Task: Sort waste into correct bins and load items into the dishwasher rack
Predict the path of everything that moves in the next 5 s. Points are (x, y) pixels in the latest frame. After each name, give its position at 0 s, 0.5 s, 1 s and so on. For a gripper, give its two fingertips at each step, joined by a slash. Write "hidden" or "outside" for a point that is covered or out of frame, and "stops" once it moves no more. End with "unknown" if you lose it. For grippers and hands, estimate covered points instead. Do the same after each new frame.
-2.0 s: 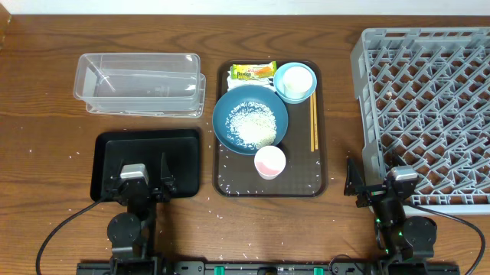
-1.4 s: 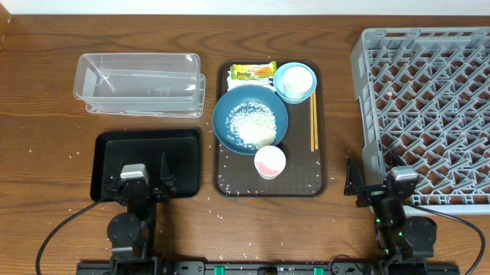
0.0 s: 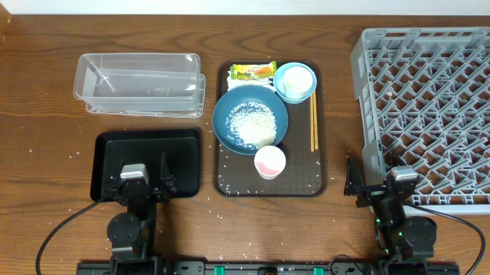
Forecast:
left gripper: (122, 158)/(164, 153) (122, 158)/(164, 153) (125, 156)/(166, 152) (132, 149)/(172, 150) (139, 143)/(178, 148) (171, 129)/(197, 143) (209, 114)/(219, 137) (238, 99)/(235, 131) (227, 92)/(224, 121) (217, 85)/(214, 112) (192, 81)/(189, 104)

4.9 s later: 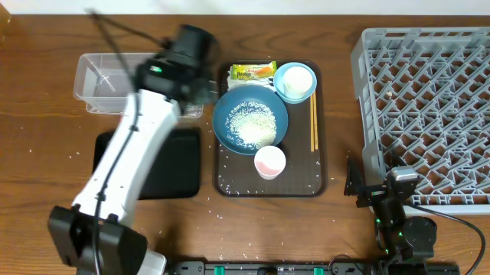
left gripper: (208, 79)/(205, 104) (125, 85)/(122, 107) (79, 89)/(76, 109) (75, 90)/(72, 110) stops
right gripper: (349, 158)/(394, 154) (350, 158)/(394, 154) (362, 163)/(410, 153) (385, 163)/(439, 144) (346, 117)/(386, 112) (291, 68)/(312, 81) (276, 63)/(299, 74) (271, 72)/(299, 76) (266, 80)/(296, 81) stops

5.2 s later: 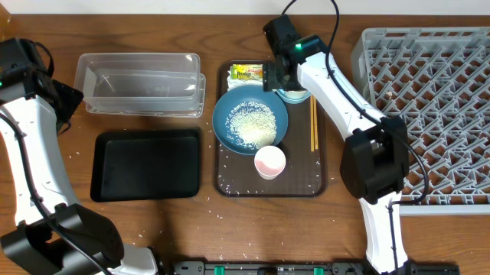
white cup: (297, 82) (297, 82) (297, 82) (298, 82) (308, 75) (329, 61) (397, 52) (457, 51) (474, 54) (464, 60) (462, 65)
right gripper: (266, 82)/(293, 82) (276, 82)/(289, 82) (278, 83)/(289, 83) (279, 83)/(289, 83) (288, 75)/(299, 76) (309, 57)/(320, 60) (389, 46)/(396, 53) (460, 46)/(464, 53) (479, 53)/(483, 57) (469, 61)/(475, 60) (462, 72)/(469, 69)

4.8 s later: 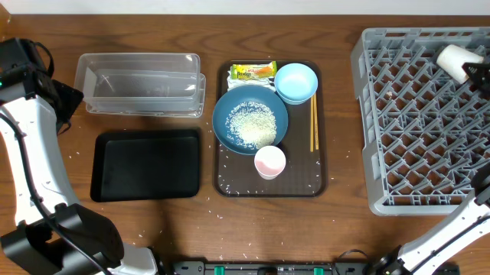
white cup: (459, 63) (466, 69) (466, 83) (465, 86) stops
right gripper: (463, 66)/(469, 63) (461, 81)/(469, 78) outside outside outside (462, 73)/(476, 63) (438, 65)/(452, 59) (397, 51)/(411, 53) (356, 37)/(371, 47) (289, 56)/(306, 69) (245, 104)/(264, 114)

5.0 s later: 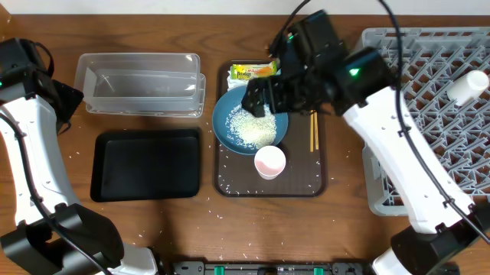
pink cup: (269, 162) (269, 162) (269, 162) (269, 162) (269, 162) (269, 162) hidden hidden hidden (289, 141) (361, 116)
right gripper: (245, 104)/(264, 114) (238, 136)/(261, 131) (238, 147)/(263, 142) (237, 158)/(266, 152) (237, 170)/(268, 162) (244, 173)/(270, 163) (243, 179)/(268, 161) (251, 178)/(265, 163) (252, 177)/(262, 166) (265, 155)/(275, 147) (352, 121)/(361, 115)

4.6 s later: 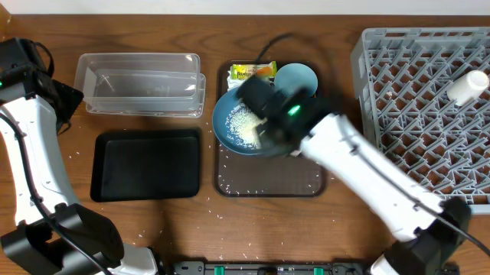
pink cup: (289, 141) (379, 110) (469, 79) (475, 85) (471, 99) (471, 113) (473, 123) stops
right gripper: (268, 149)/(279, 142) (373, 113)/(381, 108) (478, 78)/(484, 75) (485, 89)/(488, 85) (479, 108)/(486, 105) outside outside (397, 70)/(412, 84) (312, 92)/(335, 94) (275, 88)/(301, 88) (273, 82)/(296, 81)

